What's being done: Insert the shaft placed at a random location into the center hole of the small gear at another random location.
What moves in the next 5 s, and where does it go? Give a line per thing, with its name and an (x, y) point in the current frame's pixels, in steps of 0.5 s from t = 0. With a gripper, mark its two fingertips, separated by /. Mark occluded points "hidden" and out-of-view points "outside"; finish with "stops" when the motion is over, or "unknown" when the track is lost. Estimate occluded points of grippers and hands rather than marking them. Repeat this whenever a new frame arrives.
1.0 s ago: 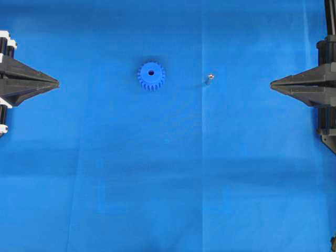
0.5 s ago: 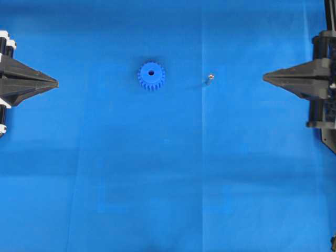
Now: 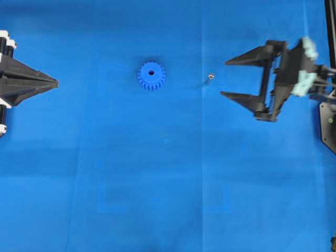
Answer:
small metal shaft: (210, 79) (210, 79) (210, 79) (210, 78) (211, 73) (180, 69) (166, 68) (158, 69) (151, 69) (151, 72) (152, 73)
robot's right gripper: (223, 94)/(230, 62) (205, 91)/(214, 67) (210, 79)/(211, 76) (210, 77)/(211, 75) (211, 72)/(212, 69) (178, 67)/(179, 65) (149, 63)/(150, 60) (148, 66)/(149, 63) (148, 67)/(149, 64) (149, 71)/(150, 68) (149, 71)/(150, 69)

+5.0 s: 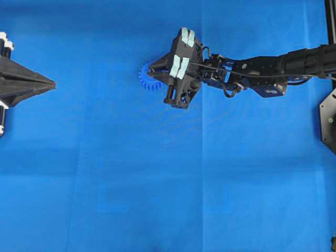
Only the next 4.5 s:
robot's right gripper: (149, 72)/(150, 69) (149, 72)/(150, 69) (145, 83)/(154, 58) (144, 82)/(154, 55) (142, 80)/(152, 52) (165, 88)/(174, 59) (181, 90)/(190, 61) stops

